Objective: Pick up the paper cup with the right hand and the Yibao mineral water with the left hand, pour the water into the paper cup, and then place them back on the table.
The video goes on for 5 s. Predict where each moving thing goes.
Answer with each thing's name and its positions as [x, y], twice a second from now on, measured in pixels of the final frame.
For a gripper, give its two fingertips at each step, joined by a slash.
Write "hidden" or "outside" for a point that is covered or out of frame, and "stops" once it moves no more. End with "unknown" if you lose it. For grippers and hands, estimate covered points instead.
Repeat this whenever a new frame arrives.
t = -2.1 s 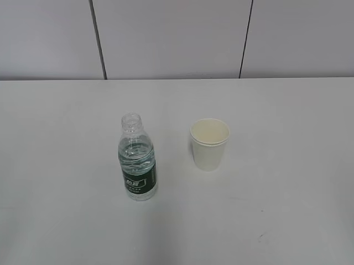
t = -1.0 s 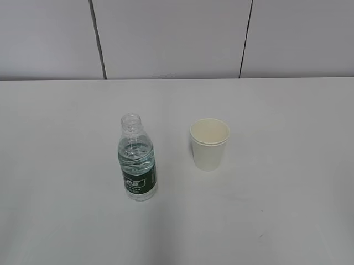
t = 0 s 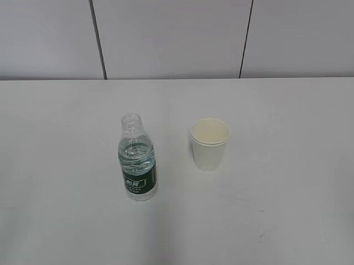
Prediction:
robot's left gripper: outside outside outside outside outside outside outside outside outside outside outside/[8, 129]
robot's right gripper: outside outside outside outside outside outside outside outside outside [353, 132]/outside [315, 145]/[349, 134]

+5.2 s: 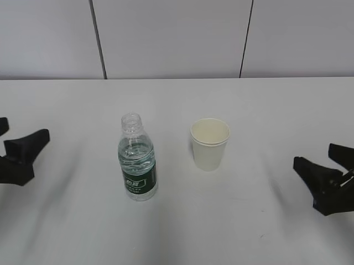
robot's left gripper: [11, 125]/[39, 133] [70, 183]/[87, 198] [86, 178]/[102, 197] [118, 176]/[135, 198] [121, 165]/[139, 184] [126, 163]/[144, 181] [138, 161]/[156, 180] [141, 160]/[158, 176] [144, 162]/[157, 175] stops
robot's right gripper: [299, 162]/[329, 151] [265, 195]/[287, 177] [241, 179]/[262, 160] [226, 160]/[247, 140] [222, 166]/[241, 148] [222, 166]/[241, 148] [222, 168]/[240, 151] [222, 168]/[240, 151] [222, 168]/[240, 151] [221, 169]/[238, 152] [220, 167]/[239, 148]

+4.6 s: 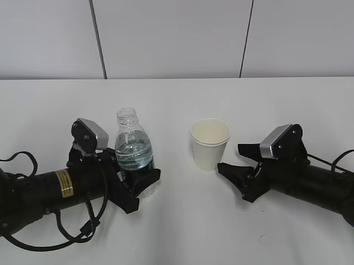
clear water bottle with green label: [135, 155] [135, 156] [136, 156] [136, 156] [136, 156] [135, 156] [134, 153] [131, 147] [119, 137] [116, 132] [114, 129]
white paper cup: [210, 144] [210, 144] [210, 143] [209, 143] [208, 144] [206, 145] [204, 148] [198, 147] [192, 161] [183, 168] [172, 170]
robot's left gripper: [144, 162]/[156, 174] [145, 163]/[157, 175] [145, 163]/[157, 175] [145, 163]/[157, 174] [145, 163]/[157, 174] [145, 163]/[156, 174] [144, 159]/[156, 170] [140, 154]/[151, 166] [125, 143]/[137, 156] [121, 133]/[132, 148] [121, 127]/[131, 142]
robot's right gripper: [222, 168]/[239, 151] [219, 168]/[238, 149] [208, 159]/[227, 140] [198, 160]/[216, 143] [192, 152]/[209, 136] [192, 154]/[207, 139] [189, 158]/[202, 143] [185, 157]/[196, 140] [181, 174]/[189, 153] [172, 182]/[179, 159] [151, 190]/[158, 166]

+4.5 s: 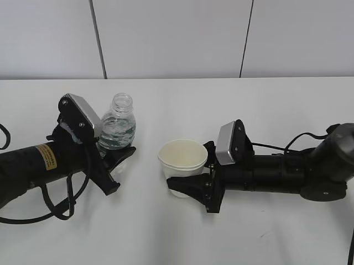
clear water bottle with green label: [116, 132] [114, 129] [112, 126] [110, 123] [109, 121] [109, 121] [111, 122] [113, 123] [114, 125] [114, 125] [112, 123]
white paper cup: [183, 168] [173, 170] [162, 173] [157, 173] [153, 174] [151, 179] [150, 178] [149, 177] [149, 179] [149, 182] [148, 183]
robot's left gripper: [121, 134]/[132, 148] [121, 127]/[131, 142] [119, 117]/[129, 134] [119, 110]/[128, 128] [117, 109]/[125, 126] [115, 107]/[123, 125] [115, 107]/[121, 124] [115, 106]/[120, 124] [116, 106]/[119, 124] [116, 106]/[118, 123] [112, 105]/[115, 121]
robot's right gripper: [173, 181]/[180, 159] [151, 190]/[158, 166] [149, 186]/[157, 164] [146, 185]/[154, 163] [143, 187]/[149, 165] [142, 196]/[146, 172] [139, 190]/[145, 167] [139, 188]/[145, 165] [141, 193]/[148, 170] [140, 199]/[145, 175] [140, 200]/[145, 175]

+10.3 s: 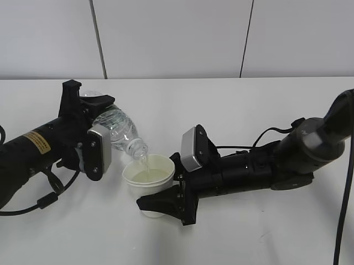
clear water bottle with green label: [113, 123] [113, 122] [107, 117] [103, 110] [110, 114] [123, 131] [135, 153] [143, 169] [140, 165] [137, 161] [133, 157]
white paper cup: [149, 185] [148, 184] [149, 178] [152, 169] [166, 158] [187, 148] [207, 139] [222, 133] [220, 136] [217, 140] [215, 143]
robot's left gripper: [112, 103]/[113, 118] [112, 102]/[113, 118] [108, 101]/[112, 117] [104, 102]/[116, 116] [119, 113]/[131, 124] [132, 132]/[142, 144] [142, 164]/[151, 175] [158, 178]/[165, 192] [153, 169]/[163, 183] [146, 164]/[160, 182] [115, 167]/[130, 184]
robot's right gripper: [142, 201]/[147, 177] [142, 201]/[146, 176] [141, 191]/[147, 168] [140, 184]/[148, 161] [151, 170]/[159, 150] [197, 149]/[208, 136] [203, 146]/[215, 132] [207, 142]/[220, 129] [201, 150]/[215, 132] [202, 156]/[216, 138] [224, 163]/[239, 147]

